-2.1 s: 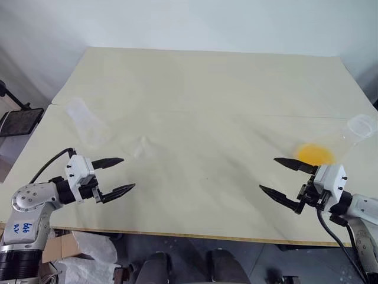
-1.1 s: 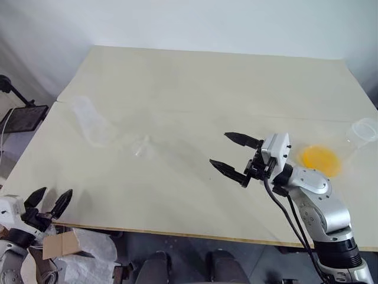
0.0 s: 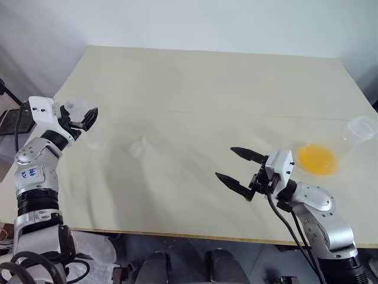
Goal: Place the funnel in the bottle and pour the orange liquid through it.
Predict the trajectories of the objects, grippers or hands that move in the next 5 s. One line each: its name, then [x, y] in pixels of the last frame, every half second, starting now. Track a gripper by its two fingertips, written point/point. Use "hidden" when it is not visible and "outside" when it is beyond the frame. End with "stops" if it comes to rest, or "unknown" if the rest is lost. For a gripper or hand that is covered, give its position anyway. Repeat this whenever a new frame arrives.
small translucent plastic flask: [89, 124] [138, 132] [200, 142] [225, 152] [225, 153] [226, 153] [229, 154] [223, 153] [221, 153] [227, 153] [224, 153]
clear plastic funnel: [138, 147] hidden hidden hidden hidden [133, 144] [138, 144] [132, 145] [136, 141] [151, 120] [199, 109]
large clear conical flask: [334, 147] [336, 148] [339, 148] [341, 149] [340, 149] [341, 150] [344, 152] [337, 148] [334, 146] [342, 150] [340, 148]
left gripper: [68, 105]/[97, 108] [125, 115]/[147, 124] [200, 123]/[211, 141] [232, 132]/[238, 156] [210, 108]/[218, 137] [145, 103]/[160, 126] [64, 170]/[87, 180] [116, 134]/[135, 147] [138, 134]/[143, 141] [156, 116]/[157, 120] [203, 103]/[203, 113]
right gripper: [230, 148]/[215, 172] [251, 155]/[232, 177] [278, 163]/[253, 183] [289, 164]/[260, 184] [281, 157]/[252, 177] [259, 148]/[236, 172] [226, 141]/[211, 173] [262, 168]/[246, 195] [272, 168]/[251, 192] [276, 173]/[253, 196] [280, 172]/[255, 192]

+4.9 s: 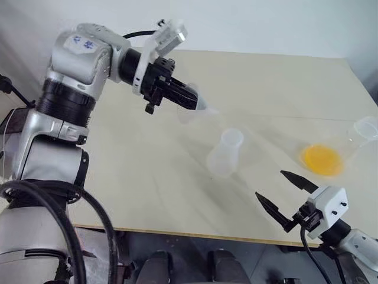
clear plastic funnel: [194, 105] [218, 126] [229, 132] [233, 130] stops
large clear conical flask: [340, 148] [340, 147] [341, 149] [341, 148] [338, 147] [337, 147] [337, 146] [337, 146] [333, 143] [315, 131] [298, 119]
left gripper: [197, 98]/[197, 108] [225, 122]/[226, 131] [234, 127]/[236, 136] [246, 116]/[246, 137] [212, 118]/[213, 143] [172, 123]/[176, 151] [173, 124]/[177, 151] [173, 124]/[178, 150] [174, 123]/[179, 150] [174, 122]/[180, 148] [174, 120]/[181, 146]
right gripper: [280, 171]/[255, 192] [281, 176]/[255, 195] [277, 177]/[249, 195] [276, 177]/[247, 194] [323, 188]/[298, 198] [377, 202]/[360, 205] [377, 175]/[353, 176] [376, 148]/[347, 147] [366, 126]/[335, 125] [342, 109]/[310, 111] [318, 92]/[286, 97]

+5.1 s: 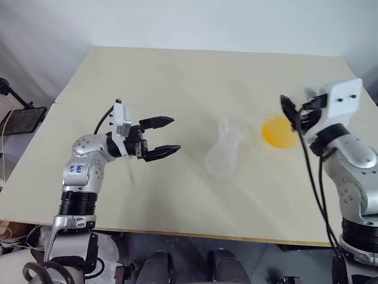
large clear conical flask: [294, 117] [276, 116] [288, 105] [287, 101] [288, 96] [289, 92] [287, 90] [294, 86] [291, 87] stops
left gripper: [174, 120]/[181, 146] [176, 126]/[184, 153] [177, 126]/[184, 153] [180, 127]/[187, 153] [180, 127]/[188, 153] stops
right gripper: [313, 89]/[281, 95] [265, 90]/[245, 108] [268, 87]/[254, 117] [259, 89]/[253, 121] [256, 88]/[254, 121] [252, 89]/[253, 121] [249, 90]/[251, 122] [253, 86]/[256, 119] [250, 89]/[253, 121] stops

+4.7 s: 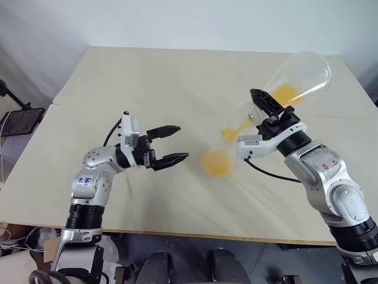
large clear conical flask: [290, 86] [290, 85] [291, 84] [291, 83] [291, 83] [291, 83] [292, 82] [291, 104] [334, 143] [341, 148] [346, 152]
right gripper: [250, 89]/[253, 121] [249, 89]/[253, 121] [250, 88]/[254, 120] [250, 88]/[254, 120] [250, 88]/[253, 121] [249, 89]/[253, 121] [250, 87]/[253, 120] [289, 69]/[262, 88] [363, 117]/[334, 118] outside outside

